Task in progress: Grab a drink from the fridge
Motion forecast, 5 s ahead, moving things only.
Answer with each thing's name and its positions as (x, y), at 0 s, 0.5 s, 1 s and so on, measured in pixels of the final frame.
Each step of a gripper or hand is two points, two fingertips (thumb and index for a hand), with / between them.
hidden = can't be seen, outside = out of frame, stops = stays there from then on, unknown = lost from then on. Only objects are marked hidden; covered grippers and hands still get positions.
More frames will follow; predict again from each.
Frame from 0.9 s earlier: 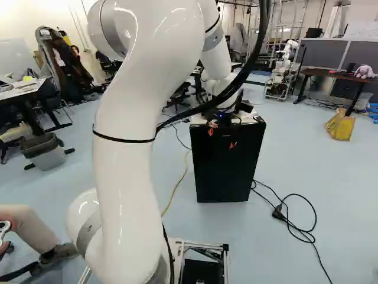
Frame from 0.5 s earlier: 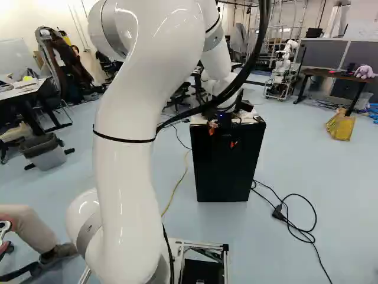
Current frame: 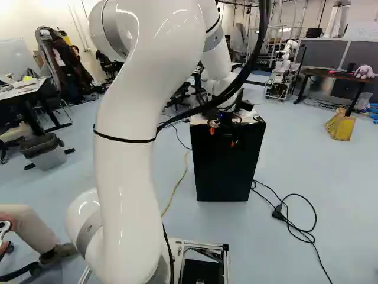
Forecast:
robot gripper: (212, 132)/(232, 145) (213, 132)/(233, 144) (217, 132)/(238, 145) (222, 131)/(245, 144) (226, 126)/(251, 137) (227, 118)/(253, 124) (221, 112)/(248, 116) (215, 111)/(243, 113) (212, 113)/(240, 115) (211, 115)/(238, 118) (212, 116)/(237, 120)

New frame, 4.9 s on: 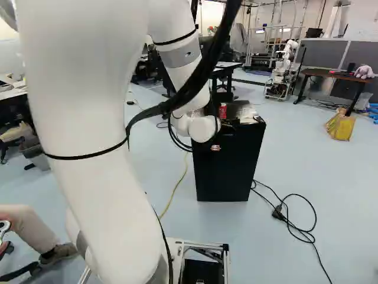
red soda can: (221, 110) (221, 110) (221, 110) (221, 110) (221, 110) (221, 109) (222, 104) (222, 99) (219, 100) (212, 103) (202, 108)
robot gripper: (211, 116)/(237, 120) (212, 115)/(237, 118) (212, 112)/(236, 115) (213, 109)/(236, 111) (215, 109)/(231, 111) (216, 109)/(227, 110) (217, 104)/(228, 105) (217, 100)/(228, 101) (214, 101)/(225, 102) (206, 104)/(218, 105) (196, 109)/(208, 110)
human hand: (9, 228)/(7, 244) (9, 228)/(7, 244) (9, 228)/(7, 244) (9, 228)/(7, 244) (9, 228)/(7, 244) (9, 228)/(6, 244) (9, 229)/(6, 244) (8, 229)/(6, 245) (6, 230)/(3, 244) (4, 227)/(0, 237) (3, 224)/(0, 230)

